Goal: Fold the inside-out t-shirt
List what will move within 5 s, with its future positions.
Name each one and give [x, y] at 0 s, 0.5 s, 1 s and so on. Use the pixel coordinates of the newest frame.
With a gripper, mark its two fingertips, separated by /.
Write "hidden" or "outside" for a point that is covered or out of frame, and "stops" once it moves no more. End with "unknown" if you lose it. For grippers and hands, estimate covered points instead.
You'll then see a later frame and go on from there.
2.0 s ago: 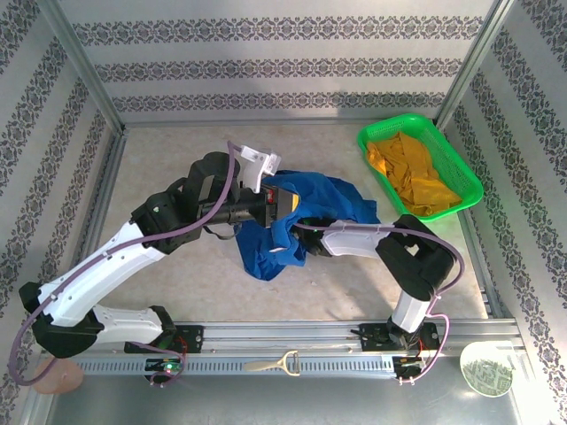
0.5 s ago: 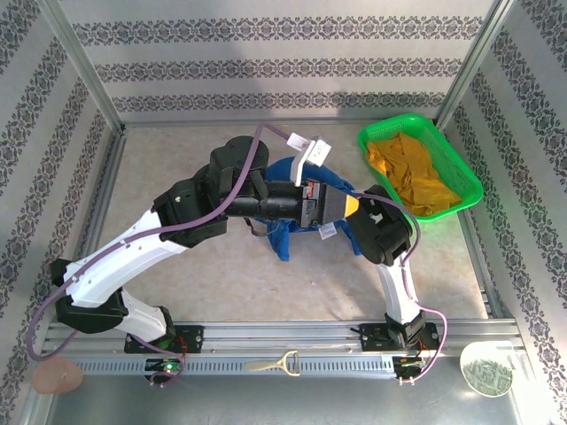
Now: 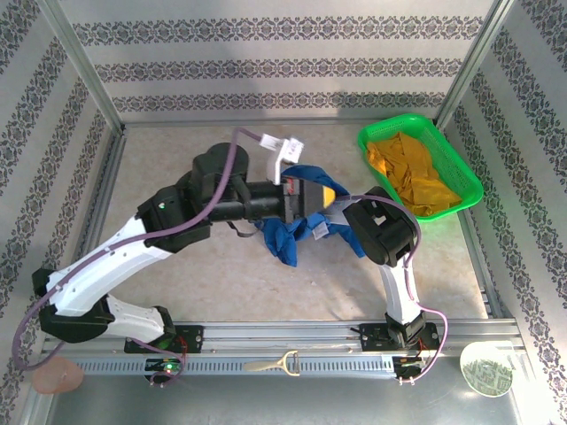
blue t-shirt: [307, 211] [293, 210] [288, 196] [296, 184] [297, 188] [295, 194] [294, 202] [291, 209] [291, 199] [293, 192] [278, 189]
robot's left gripper: [334, 194]/[334, 195] [238, 141]/[238, 141] [221, 177]/[222, 176] [213, 193]/[222, 186] [221, 153]/[237, 147] [268, 165]/[282, 166] [275, 146]/[275, 146] [258, 189]/[268, 183] [253, 183]/[269, 181] [284, 200]/[291, 199] [251, 247]/[251, 247]
robot's right gripper: [292, 194]/[293, 195] [279, 206]/[279, 206] [270, 188]/[271, 188] [277, 183]/[278, 183] [278, 180]/[279, 180] [276, 190]/[277, 190] [283, 211]/[284, 212] [276, 185]/[277, 185] [282, 162]/[283, 163] [281, 164]/[282, 164] [294, 131]/[295, 132]

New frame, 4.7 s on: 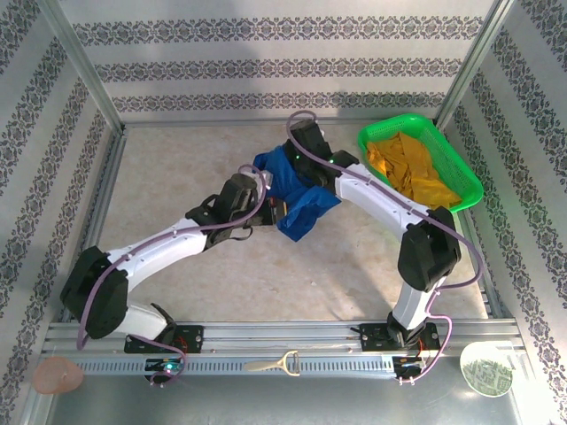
blue t-shirt: [293, 189] [268, 188] [283, 192] [286, 191] [274, 183] [270, 186] [262, 186] [262, 143] [273, 108] [277, 158] [278, 181]
robot's left gripper: [285, 209]/[285, 209] [224, 240]/[225, 239] [224, 184]/[245, 181] [273, 169]/[276, 169] [264, 116]/[264, 116] [254, 138]/[254, 138] [256, 119]/[256, 119] [252, 91]/[252, 91] [220, 65]/[220, 65] [217, 46]/[217, 45] [242, 88]/[242, 88]
robot's right gripper: [286, 154]/[287, 155] [293, 128]/[293, 129] [292, 138]/[293, 138] [293, 142]/[294, 142] [313, 138]/[313, 138] [310, 131]/[323, 140] [282, 143]/[296, 149] [273, 126]/[274, 127] [331, 62]/[331, 62] [301, 77]/[302, 77] [300, 142]/[301, 142]

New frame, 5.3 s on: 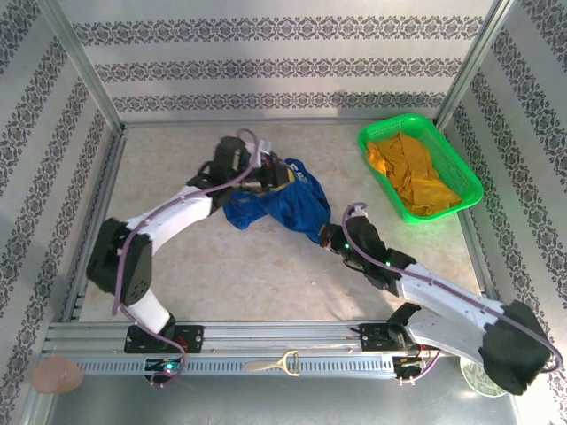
robot's left gripper: [292, 177]/[293, 177] [311, 177]/[312, 177] [314, 171]/[315, 170] [280, 162]/[292, 154] [276, 180]/[290, 174] [280, 195]/[294, 191] [276, 195]/[289, 190] [287, 194]/[298, 188] [288, 167]/[288, 167] [285, 159]/[285, 159] [282, 160]/[282, 160]
robot's right gripper: [322, 228]/[323, 229] [330, 215]/[348, 223] [309, 200]/[322, 203] [312, 188]/[312, 189] [302, 182]/[302, 182] [295, 185]/[296, 185] [299, 181]/[300, 181] [300, 184]/[301, 184] [310, 193]/[316, 197] [319, 178]/[333, 184] [299, 181]/[305, 183]

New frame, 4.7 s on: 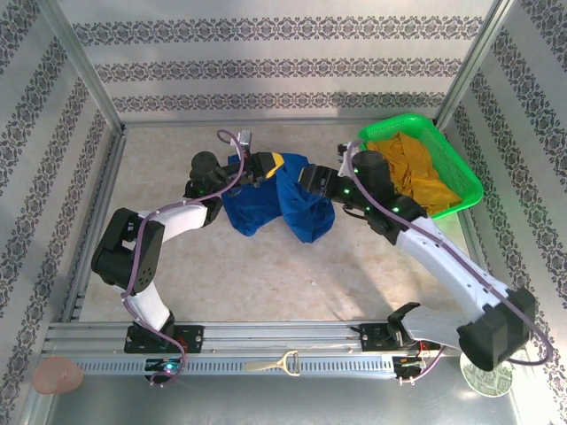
blue t-shirt: [278, 193] [279, 195] [279, 197] [279, 197] [279, 197] [279, 197] [276, 189] stops
robot's left gripper: [283, 159]/[283, 159] [278, 166]/[278, 166] [258, 168]/[262, 162] [265, 169]/[276, 170] [275, 184]/[288, 188] [289, 177]/[289, 177] [285, 152]/[285, 152] [284, 152]/[285, 152] [284, 151]/[284, 150] [283, 141]/[283, 141] [282, 142]/[282, 141]
robot's right gripper: [302, 174]/[318, 179] [298, 172]/[298, 172] [294, 155]/[295, 155] [291, 158]/[291, 159] [292, 161]/[292, 161] [300, 160]/[301, 160] [299, 162]/[312, 170] [299, 155]/[312, 164] [297, 187]/[300, 190] [319, 159]/[330, 169] [299, 153]/[308, 160]

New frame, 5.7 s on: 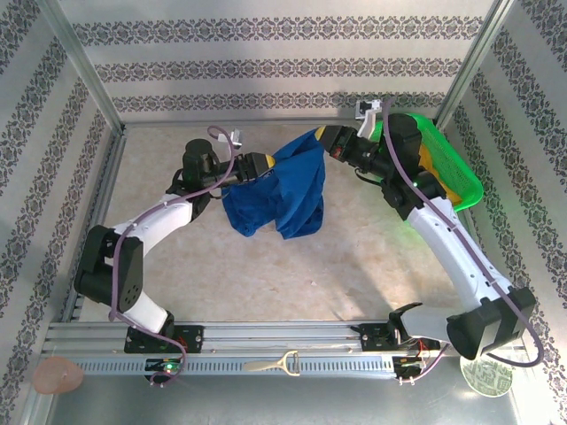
robot's left gripper: [269, 164]/[274, 161] [266, 161]/[278, 163] [287, 169]/[301, 177] [292, 169]/[297, 171] [293, 147]/[293, 147] [288, 134]/[288, 134] [288, 135]/[288, 135] [272, 138]/[272, 138] [264, 154]/[271, 151] [286, 148]/[291, 150] [290, 162]/[295, 163]
robot's right gripper: [317, 132]/[318, 132] [311, 155]/[311, 155] [307, 158]/[307, 158] [306, 158]/[307, 158] [316, 157]/[318, 159] [327, 147]/[339, 155] [304, 164]/[318, 175] [315, 149]/[316, 149] [304, 145]/[304, 145] stops

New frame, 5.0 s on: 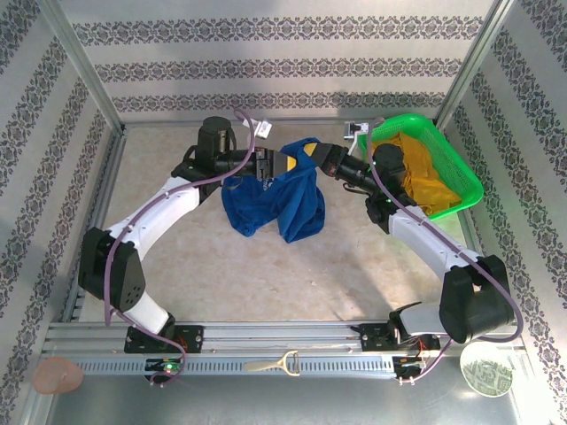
blue t-shirt: [276, 189] [276, 189] [276, 189] [278, 182] [280, 173] [282, 168] [285, 179] [287, 190] [289, 197] [290, 195] [298, 199]
robot's left gripper: [291, 162]/[295, 163] [295, 165]/[299, 168] [289, 163]/[296, 166] [289, 169]/[297, 173] [293, 161]/[293, 161] [294, 77]/[294, 77] [280, 29]/[280, 29] [255, 132]/[269, 123] [255, 216]/[275, 216] [263, 237]/[282, 240] [225, 154]/[225, 154]
robot's right gripper: [306, 147]/[306, 148] [306, 148]/[306, 149] [307, 149]/[307, 149] [307, 149]/[307, 149] [311, 147]/[315, 153] [315, 165]/[328, 169] [301, 164]/[302, 164] [315, 180]/[333, 187] [311, 217]/[334, 218] [310, 220]/[315, 221] [334, 180]/[334, 180]

